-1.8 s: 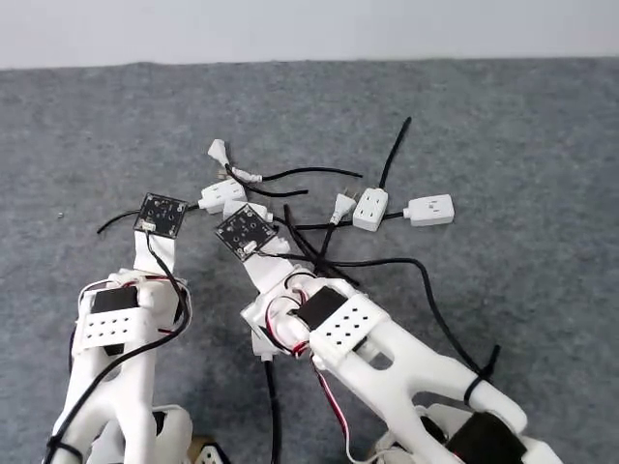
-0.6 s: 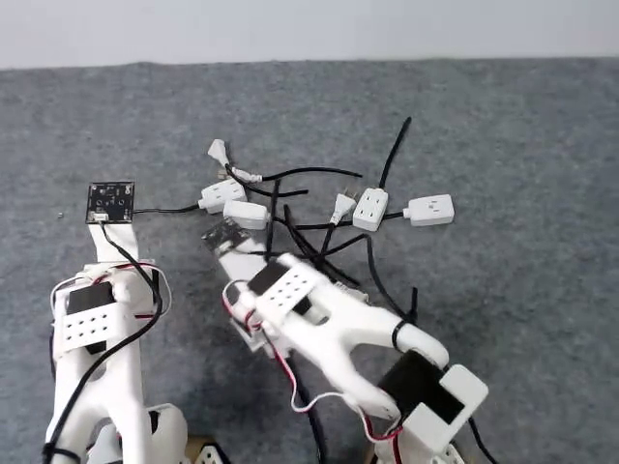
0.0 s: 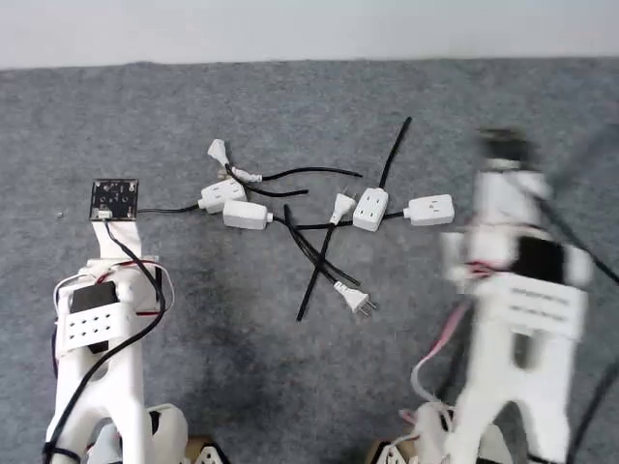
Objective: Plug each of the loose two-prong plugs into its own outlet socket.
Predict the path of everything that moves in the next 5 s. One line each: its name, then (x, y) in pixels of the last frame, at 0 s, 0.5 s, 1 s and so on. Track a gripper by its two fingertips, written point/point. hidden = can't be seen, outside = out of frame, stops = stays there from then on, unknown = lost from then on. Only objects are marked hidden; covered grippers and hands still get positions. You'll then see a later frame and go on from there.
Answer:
white two-prong plug with black cord: (505, 246) hidden hidden (611, 327) stops
white outlet socket with black cord: (370, 209) (370, 209) (370, 209) (370, 209) (370, 209) (373, 200) (374, 192) (375, 191) (383, 186) (346, 195) (276, 243)
left gripper: (134, 299)/(153, 299) (143, 300)/(163, 301) (161, 297)/(189, 299) (266, 273)/(305, 281) (340, 218)/(380, 227) (348, 206)/(383, 216) (354, 195)/(385, 208) (357, 191)/(385, 206) (366, 189)/(394, 200) (329, 200)/(359, 208) (260, 254)/(290, 259)
right gripper: (489, 251)/(513, 253) outside (592, 311)/(612, 327) (501, 305)/(531, 314) (501, 304)/(531, 312) (500, 302)/(530, 311) (499, 302)/(529, 310) (499, 302)/(529, 310) (499, 302)/(529, 310) (496, 301)/(526, 309) (479, 296)/(511, 301)

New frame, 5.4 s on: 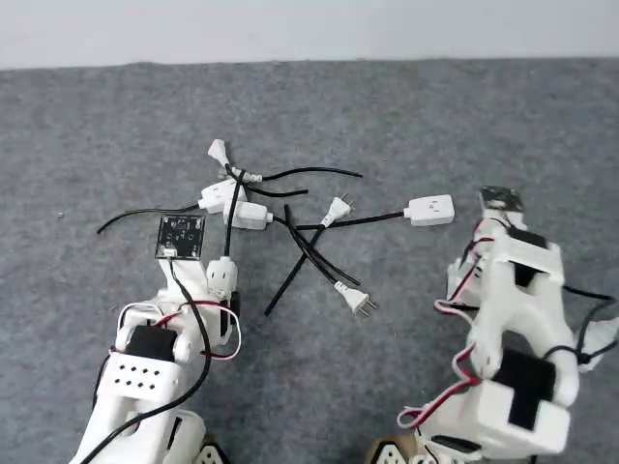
white outlet socket with black cord: (221, 281) (221, 281) (225, 291) (227, 293) (228, 295) (228, 296) (227, 296) (226, 296) (224, 296) (213, 295) (215, 295)
white two-prong plug with black cord: (354, 298) (354, 298) (354, 298) (354, 298) (354, 298) (354, 298) (354, 298) (351, 298) (350, 295) (340, 283) (279, 288)
left gripper: (204, 297)/(235, 300) (204, 297)/(235, 300) (208, 303)/(239, 305) (208, 302)/(238, 303) (209, 302)/(238, 301) (209, 302)/(238, 301) (206, 301)/(236, 299) (206, 301)/(235, 299) (196, 300)/(223, 297) (159, 298)/(180, 293) (181, 307)/(199, 308)
right gripper: (466, 292)/(499, 295) (384, 293)/(417, 284) (338, 307)/(366, 287) (338, 306)/(366, 286) (339, 305)/(366, 285) (339, 305)/(362, 286) (341, 304)/(358, 288) (339, 303)/(356, 288) (339, 299)/(356, 285) (331, 289)/(347, 275) (271, 297)/(285, 280)

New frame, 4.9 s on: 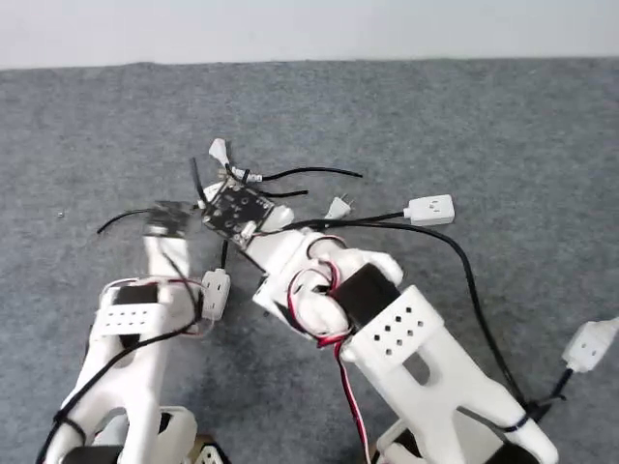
white two-prong plug with black cord: (279, 288) hidden hidden hidden (250, 288) hidden hidden hidden hidden hidden hidden
left gripper: (178, 302)/(197, 302) (191, 329)/(208, 335) (181, 330)/(198, 336) (154, 313)/(174, 313) (137, 301)/(158, 296) (133, 293)/(153, 288) (132, 293)/(152, 288) (131, 293)/(151, 288) (127, 292)/(148, 287) (119, 292)/(140, 285) (111, 291)/(132, 283)
right gripper: (272, 296)/(286, 279) (268, 300)/(282, 284) (259, 299)/(275, 285) (248, 296)/(266, 284) (237, 295)/(256, 284) (226, 297)/(246, 286) (221, 297)/(239, 286) (220, 301)/(237, 287) (219, 304)/(236, 289) (219, 308)/(236, 293) (219, 312)/(235, 297)

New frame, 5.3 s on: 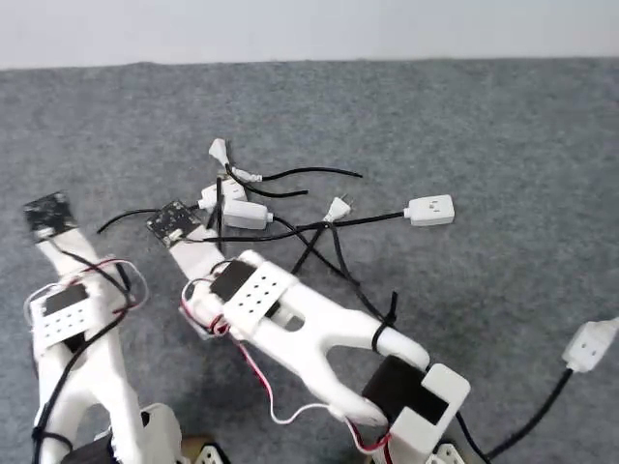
white outlet socket with black cord: (219, 302) (248, 261) (277, 220) (298, 189) (304, 180) stops
left gripper: (106, 290)/(127, 282) (110, 287)/(130, 279) (113, 285)/(133, 276) (126, 286)/(146, 277) (138, 289)/(159, 280) (132, 287)/(151, 278) (125, 286)/(144, 275) (120, 276)/(139, 265) stops
right gripper: (219, 314)/(235, 299) (250, 287)/(269, 272) (281, 259)/(302, 246) (378, 264)/(401, 259) (490, 290)/(514, 294) (473, 272)/(500, 274) (457, 255)/(485, 253) (422, 209)/(455, 199) (401, 197)/(429, 181) (388, 197)/(411, 178) (384, 200)/(399, 184)

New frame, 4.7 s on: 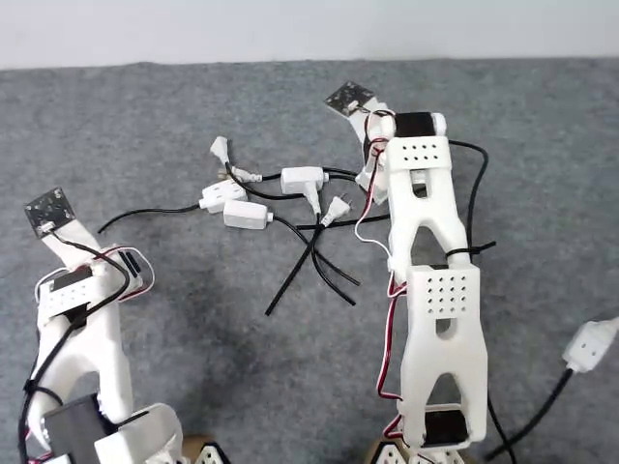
white outlet socket with black cord: (590, 346) (590, 346) (590, 346) (590, 346) (590, 346) (590, 346) (590, 346) (590, 346) (591, 347) (596, 354) (602, 363)
white outlet socket with black cord: (304, 180) (304, 180) (336, 170) (368, 160) (371, 163) (374, 166) (411, 144) (447, 122) (476, 104) hidden hidden
white two-prong plug with black cord: (311, 195) (311, 195) (341, 186) (371, 177) (374, 180) (377, 184) (403, 162) (428, 140) (449, 123) hidden hidden
left gripper: (121, 275)/(139, 264) (121, 275)/(139, 264) (121, 275)/(139, 264) (121, 275)/(139, 264) (121, 275)/(139, 264) (121, 276)/(139, 265) (121, 276)/(140, 265) (122, 276)/(140, 266) (123, 277)/(142, 267) (130, 278)/(150, 270) (137, 282)/(158, 276)
right gripper: (385, 200)/(405, 182) (384, 200)/(395, 186) (418, 183)/(429, 171) (453, 166)/(464, 156) (417, 175)/(431, 158) (381, 185)/(399, 160) (412, 162)/(430, 140) (443, 140)/(461, 120) (468, 122)/(486, 103) outside outside

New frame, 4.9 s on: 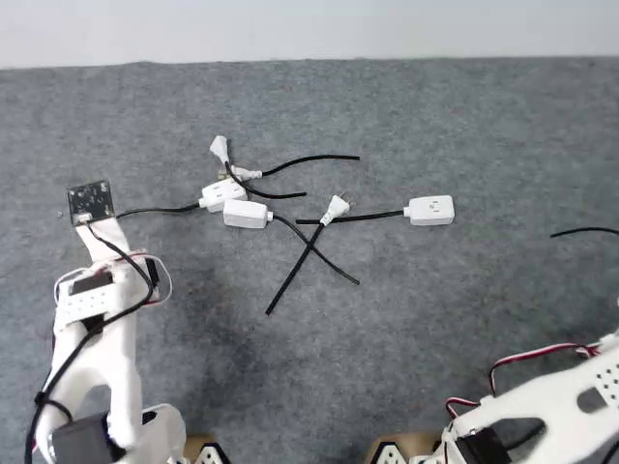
white outlet socket with black cord: (600, 360) (603, 370) (606, 368) stops
white outlet socket with black cord: (429, 210) (429, 210) (429, 210) (429, 210) (429, 210) (429, 210) (431, 210) (425, 190) (426, 197) (423, 203) (411, 239)
left gripper: (135, 279)/(156, 274) (139, 282)/(160, 276) (150, 284)/(189, 278) (217, 278)/(261, 289) (320, 247)/(363, 273) (372, 219)/(410, 251) (378, 205)/(412, 235) (380, 199)/(402, 220) (395, 207)/(415, 227) (400, 213)/(423, 229) (393, 227)/(418, 240)

